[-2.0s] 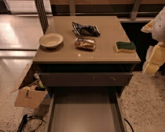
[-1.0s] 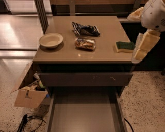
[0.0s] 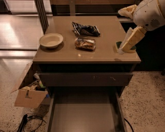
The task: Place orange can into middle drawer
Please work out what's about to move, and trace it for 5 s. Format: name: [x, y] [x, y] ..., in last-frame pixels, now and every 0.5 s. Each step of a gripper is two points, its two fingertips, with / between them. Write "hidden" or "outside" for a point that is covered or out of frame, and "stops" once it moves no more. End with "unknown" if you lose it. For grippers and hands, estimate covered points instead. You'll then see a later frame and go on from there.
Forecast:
robot gripper: [120, 53]/[119, 12] [105, 54]/[107, 19] [89, 56]/[95, 26] [84, 55]/[90, 30] [84, 52]/[90, 30] [84, 54]/[90, 32] [83, 57]/[89, 35] [84, 53]/[87, 39] [84, 51]/[87, 41] [84, 50]/[87, 40] [85, 50]/[88, 40]

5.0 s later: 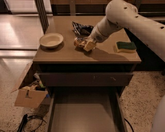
orange can: [84, 44] [88, 42] [93, 46] [99, 52] [100, 57] [95, 74] [90, 92] [88, 99] [88, 101] [86, 104] [86, 109]
robot gripper: [85, 50]/[88, 40] [89, 49]/[92, 38] [95, 53]/[98, 41] [100, 60]/[104, 47] [101, 67]/[105, 52] [97, 83]/[100, 69] [93, 102]/[96, 87] [90, 108]/[93, 94] [89, 109]/[93, 96] [87, 112]/[91, 100] [87, 117]/[91, 106]

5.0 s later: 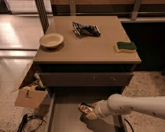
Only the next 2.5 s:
orange can: [86, 109] [87, 111] [87, 113] stops
robot gripper: [87, 117]/[91, 106] [87, 119]/[91, 108] [88, 121]/[92, 110] stops

